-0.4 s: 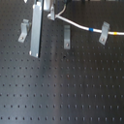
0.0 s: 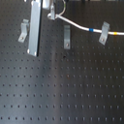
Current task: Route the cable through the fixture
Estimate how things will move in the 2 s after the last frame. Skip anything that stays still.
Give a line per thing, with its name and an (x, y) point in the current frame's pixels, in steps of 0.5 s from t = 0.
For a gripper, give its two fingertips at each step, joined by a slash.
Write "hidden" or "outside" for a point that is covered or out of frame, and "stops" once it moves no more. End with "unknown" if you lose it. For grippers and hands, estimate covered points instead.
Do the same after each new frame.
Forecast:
robot gripper: (53, 19)/(53, 16) (53, 21)/(53, 18) (52, 25)/(52, 22) (52, 34)/(52, 31) (53, 38)/(53, 34)

